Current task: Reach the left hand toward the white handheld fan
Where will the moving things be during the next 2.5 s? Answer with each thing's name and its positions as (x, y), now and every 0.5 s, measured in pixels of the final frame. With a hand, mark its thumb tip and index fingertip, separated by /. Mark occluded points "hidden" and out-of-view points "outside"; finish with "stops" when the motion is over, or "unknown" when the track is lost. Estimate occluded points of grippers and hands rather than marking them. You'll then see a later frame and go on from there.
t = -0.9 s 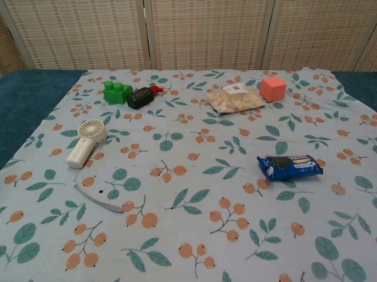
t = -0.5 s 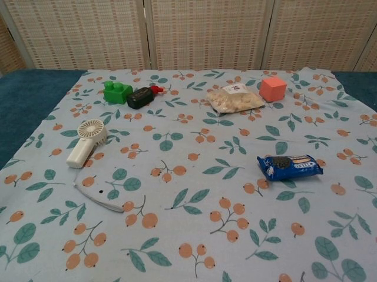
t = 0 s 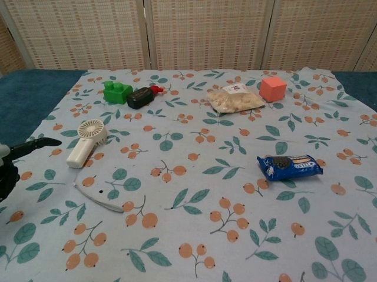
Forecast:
grey and black robot hand: (14, 170)/(61, 143) (36, 161)/(73, 139) (45, 157)/(80, 137) (51, 157)/(84, 137) (51, 161)/(84, 139) (50, 163)/(84, 140)

